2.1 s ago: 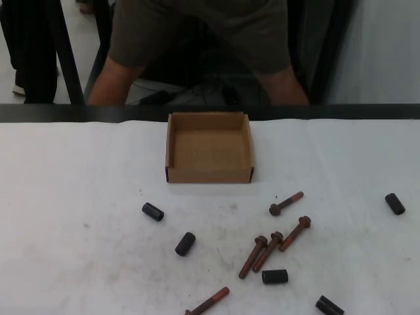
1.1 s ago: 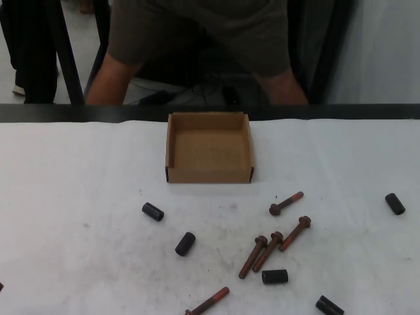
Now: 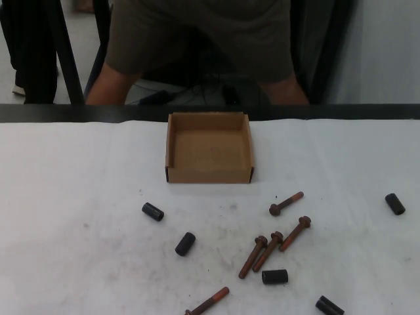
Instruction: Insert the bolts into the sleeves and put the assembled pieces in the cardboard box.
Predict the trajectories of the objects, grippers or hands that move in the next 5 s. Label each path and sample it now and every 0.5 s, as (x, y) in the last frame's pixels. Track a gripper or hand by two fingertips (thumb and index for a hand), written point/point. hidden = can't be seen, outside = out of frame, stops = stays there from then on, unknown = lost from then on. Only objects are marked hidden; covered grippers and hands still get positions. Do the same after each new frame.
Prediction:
black sleeve: (153, 211) (153, 211) (153, 211) (153, 211) (153, 211) (153, 211) (153, 211) (153, 210) (153, 209) (165, 198) (183, 182)
robot's left gripper: outside (25, 218)/(25, 218) (96, 196)/(97, 195) (130, 209)/(157, 195) (143, 205)/(168, 187) (135, 226)/(161, 209) (140, 219)/(164, 203) (145, 212)/(162, 200) (147, 209)/(158, 202) (160, 184)/(173, 181) (175, 197)/(188, 198)
robot's right gripper: outside (400, 205)/(400, 205) (326, 220)/(327, 220) (318, 230)/(324, 231) (300, 220)/(327, 228) (294, 216)/(321, 224) (290, 224)/(317, 232) (291, 223)/(318, 231) (291, 227)/(317, 236) (291, 226)/(318, 236) (283, 215)/(310, 225)

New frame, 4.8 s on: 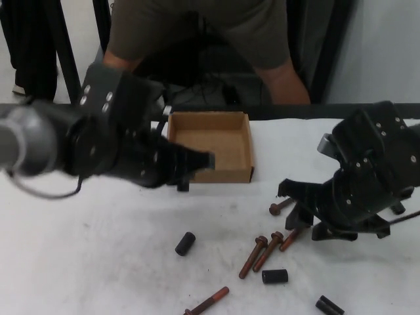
black sleeve: (183, 182) hidden hidden hidden (199, 268) (196, 286) (199, 294) (203, 297) (226, 308) (238, 308) (238, 306)
rusty bolt: (296, 233) (296, 233) (296, 233) (295, 234) (294, 235) (296, 226) (278, 233) (255, 246) (245, 252) (243, 251) (236, 231)
robot's left gripper: (179, 172)/(192, 171) (178, 195)/(192, 200) (171, 171)/(185, 176) (175, 175)/(188, 181) (190, 231)/(203, 244) (195, 276)/(208, 292) (196, 277)/(206, 297) (204, 282)/(214, 302) (223, 293)/(234, 312) (235, 293)/(246, 312) (234, 293)/(246, 311)
robot's right gripper: (289, 227)/(315, 237) (294, 229)/(321, 237) (295, 228)/(321, 240) (285, 225)/(311, 239) (293, 232)/(299, 236) (288, 226)/(295, 228) (300, 200)/(305, 201) (254, 232)/(259, 229) (240, 244)/(245, 239) (239, 244)/(244, 239) (232, 222)/(237, 218)

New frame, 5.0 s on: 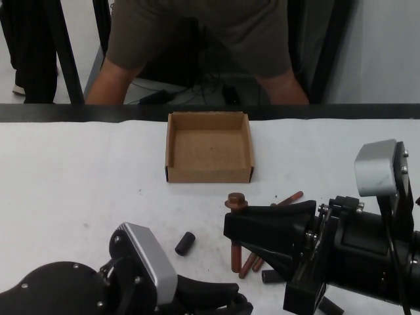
black sleeve: (238, 306) (238, 272) (246, 280) (248, 283) (247, 285) (248, 286) (249, 285) (249, 283) (238, 264) (232, 257) (233, 270)
rusty bolt: (236, 231) (235, 238) (236, 239) (236, 247) (237, 247) (237, 248) (243, 238) (249, 228) (246, 219) (244, 212) (247, 226)
robot's left gripper: (234, 293)/(246, 311) (233, 264)/(246, 279) (241, 267)/(254, 283) (244, 269)/(257, 285) (243, 272)/(256, 287) (244, 275)/(256, 290) (243, 273)/(256, 289) (244, 273)/(257, 288) (228, 246)/(241, 259) (226, 240)/(239, 251) (228, 248)/(240, 260)
robot's right gripper: (232, 222)/(237, 218) (230, 227)/(235, 222) (230, 230)/(235, 225) (231, 239)/(236, 233) (230, 239)/(235, 233) (230, 240)/(235, 234) (244, 218)/(249, 212) (243, 219)/(248, 214) (244, 213)/(249, 209) (245, 210)/(250, 205) (245, 221)/(250, 216)

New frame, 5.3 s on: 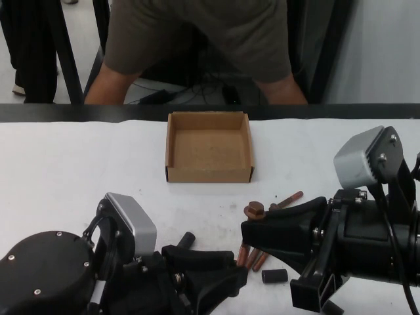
black sleeve: (233, 278) (235, 275) (237, 271) (242, 259) (240, 229) (220, 188) (186, 136) (198, 145) (194, 135) (192, 146) (199, 153)
rusty bolt: (249, 234) (249, 233) (248, 231) (249, 229) (241, 215) (220, 186) (186, 138) (198, 146) (194, 136) (192, 148) (198, 154)
robot's left gripper: (229, 258)/(241, 271) (233, 258)/(244, 273) (238, 252)/(249, 269) (239, 244)/(250, 260) (241, 232)/(253, 246) (223, 187)/(236, 197) (185, 125)/(198, 127) (196, 142)/(209, 142) (194, 126)/(205, 126) (191, 139)/(202, 139) (194, 136)/(216, 134)
robot's right gripper: (248, 233)/(253, 227) (249, 231)/(254, 226) (248, 229)/(253, 224) (248, 225)/(253, 219) (246, 227)/(251, 222) (258, 288)/(273, 271) (300, 310)/(300, 310) outside outside outside/(359, 305) outside

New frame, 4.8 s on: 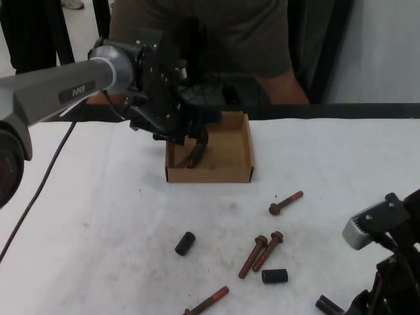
black sleeve: (329, 306) (329, 306) (329, 306) (329, 306) (329, 306) hidden hidden (336, 298) (356, 286) (359, 286) (359, 288)
robot's left gripper: (186, 139)/(210, 138) (204, 111)/(226, 108) (216, 118)/(239, 120) (190, 183)/(213, 192) (163, 248)/(182, 264) (173, 267)/(190, 290) (200, 230)/(222, 246) (246, 234)/(269, 248) (246, 245)/(264, 255) (249, 228)/(267, 238) (252, 236)/(270, 245)
robot's right gripper: outside/(357, 314) outside/(369, 314) outside/(366, 305) outside/(348, 298) outside/(338, 303) outside/(330, 306) outside (327, 295)/(336, 285) (350, 297)/(358, 287) (355, 296)/(362, 286) (355, 298)/(362, 288)

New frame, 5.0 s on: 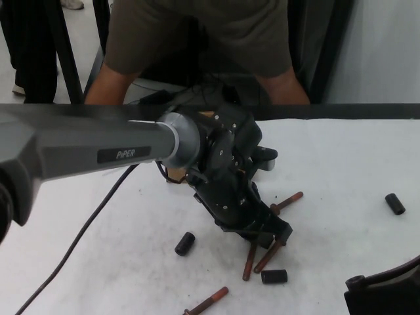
black sleeve: (359, 288) (359, 288) (358, 289) (357, 292) (359, 301) (360, 309) (328, 307) (291, 311) (254, 304) (245, 297) (239, 289)
rusty bolt: (251, 257) (250, 257) (245, 256) (244, 253) (241, 243) (239, 232) (232, 235) (231, 252) (233, 252) (228, 251) (225, 235)
rusty bolt: (206, 304) (206, 304) (206, 304) (206, 304) (208, 302) (210, 300) hidden (201, 205) stops
black sleeve: (185, 243) (185, 243) (185, 243) (185, 243) (185, 243) (185, 243) hidden (179, 216) (179, 216) (179, 216) hidden
human hand: outside outside outside outside outside (152, 240)/(217, 263) (129, 186)/(178, 205) (82, 156)/(112, 180) outside outside outside
robot's left gripper: (252, 236)/(270, 245) (236, 245)/(256, 253) (236, 247)/(251, 250) (235, 250)/(250, 253) (238, 242)/(253, 246) (235, 210)/(250, 214) (218, 203)/(232, 209) (220, 229)/(231, 239) (223, 224)/(234, 238) (220, 222)/(231, 239) (215, 205)/(228, 221)
robot's right gripper: (355, 298)/(362, 288) (354, 299)/(362, 289) (354, 300)/(361, 290) (355, 301)/(361, 291) (360, 302)/(368, 292) outside (322, 312)/(330, 301) outside outside/(261, 307) (240, 310)/(248, 294) (234, 303)/(242, 288)

